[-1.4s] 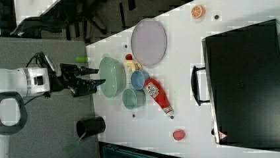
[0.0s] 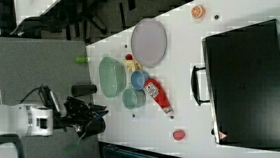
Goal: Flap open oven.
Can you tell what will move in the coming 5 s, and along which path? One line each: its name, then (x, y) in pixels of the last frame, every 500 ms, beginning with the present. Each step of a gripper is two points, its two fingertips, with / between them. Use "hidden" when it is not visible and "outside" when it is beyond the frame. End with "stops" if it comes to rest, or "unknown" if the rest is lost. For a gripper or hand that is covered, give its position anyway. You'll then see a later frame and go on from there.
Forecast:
oven door with black handle: (207, 86) (207, 86) (207, 86) (207, 86) (207, 86) (207, 86) (204, 86) (200, 85) stops
robot gripper: (106, 107)/(108, 112) (130, 104)/(133, 107) (154, 100)/(157, 103) (179, 96)/(184, 97) (198, 93)/(203, 93) (202, 91)/(207, 90) (199, 89)/(203, 89) (190, 87)/(194, 87) (187, 87)/(190, 87) (188, 89)/(190, 89) (181, 83)/(184, 82)

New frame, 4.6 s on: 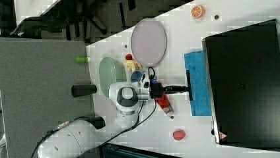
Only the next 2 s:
robot gripper: (188, 89)/(190, 89) (180, 82)/(183, 82) (141, 75)/(144, 77) (104, 78)/(106, 82) (93, 86)/(95, 90)

